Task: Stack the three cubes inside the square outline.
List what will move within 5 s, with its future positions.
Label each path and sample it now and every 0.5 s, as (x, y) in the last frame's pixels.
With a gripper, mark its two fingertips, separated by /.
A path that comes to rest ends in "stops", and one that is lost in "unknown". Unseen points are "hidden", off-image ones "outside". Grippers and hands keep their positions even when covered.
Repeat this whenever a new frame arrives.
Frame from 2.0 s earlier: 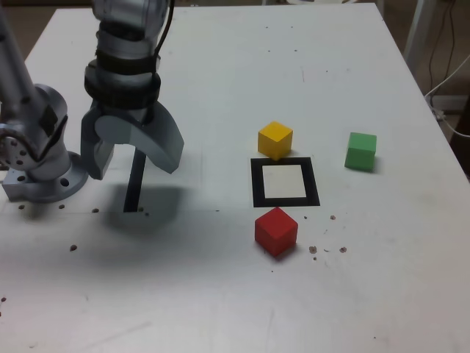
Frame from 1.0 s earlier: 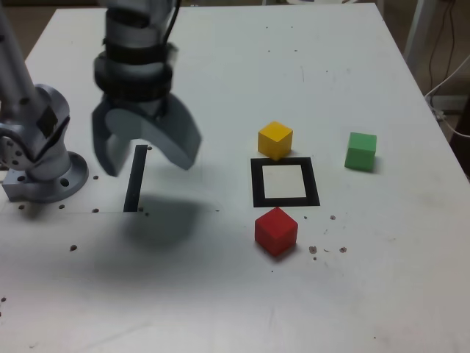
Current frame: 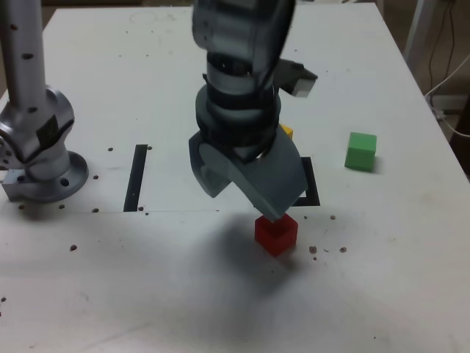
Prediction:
red cube: (276, 232) (276, 232) (276, 232) (275, 231) (271, 225) (273, 202) (275, 179) (278, 163) (281, 172) stops
gripper: (286, 227)/(227, 186) (304, 260)/(252, 215) (268, 237)/(255, 227) (266, 239)/(254, 229) (265, 241)/(253, 231) (260, 189)/(246, 183) (280, 165)/(265, 163) (280, 174)/(265, 171) (283, 182)/(269, 180) (326, 191)/(265, 179) (317, 167)/(255, 156)

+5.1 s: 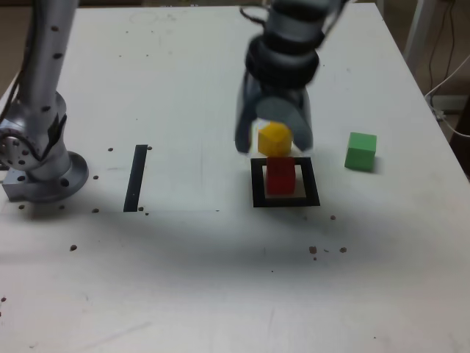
yellow cube: (275, 140) (275, 140) (275, 140) (275, 140) (275, 140) (275, 140) (272, 135) (270, 131) (280, 148) (280, 153) (278, 154)
gripper: (310, 152)/(247, 141) (303, 138)/(245, 117) (309, 144)/(255, 118) (298, 158)/(260, 138) (274, 148)/(264, 143) (274, 148)/(264, 143) (274, 134)/(263, 130) (276, 142)/(263, 140) (281, 157)/(268, 155) (324, 170)/(260, 157) (325, 169)/(260, 157)

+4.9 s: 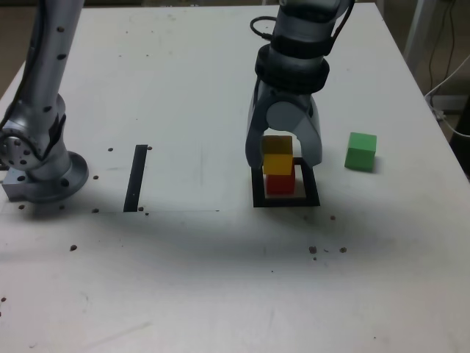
green cube: (361, 152) (361, 152) (361, 152) (361, 152) (361, 152) (361, 152) (357, 149) (346, 132) (309, 96) (273, 98) (278, 119)
gripper: (324, 170)/(260, 158) (326, 122)/(259, 114) (393, 103)/(320, 90) (415, 142)/(348, 122) (396, 170)/(341, 149) (349, 166)/(339, 162) (350, 166)/(340, 162) (354, 144)/(344, 140) (298, 113)/(286, 110) (272, 119)/(260, 116) (277, 141)/(265, 137)

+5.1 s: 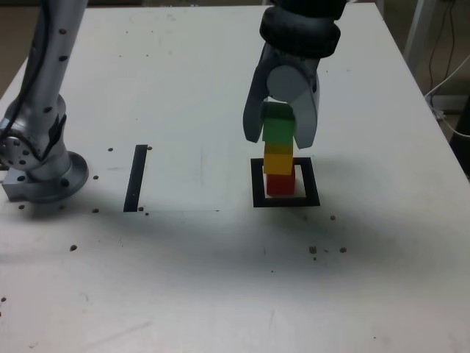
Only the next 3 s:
green cube: (279, 123) (279, 126) (279, 130) stops
gripper: (277, 142)/(265, 139) (278, 148)/(266, 144) (324, 164)/(257, 142) (310, 134)/(240, 115) (215, 114)/(144, 96) (180, 155)/(114, 136) (175, 177)/(110, 159)

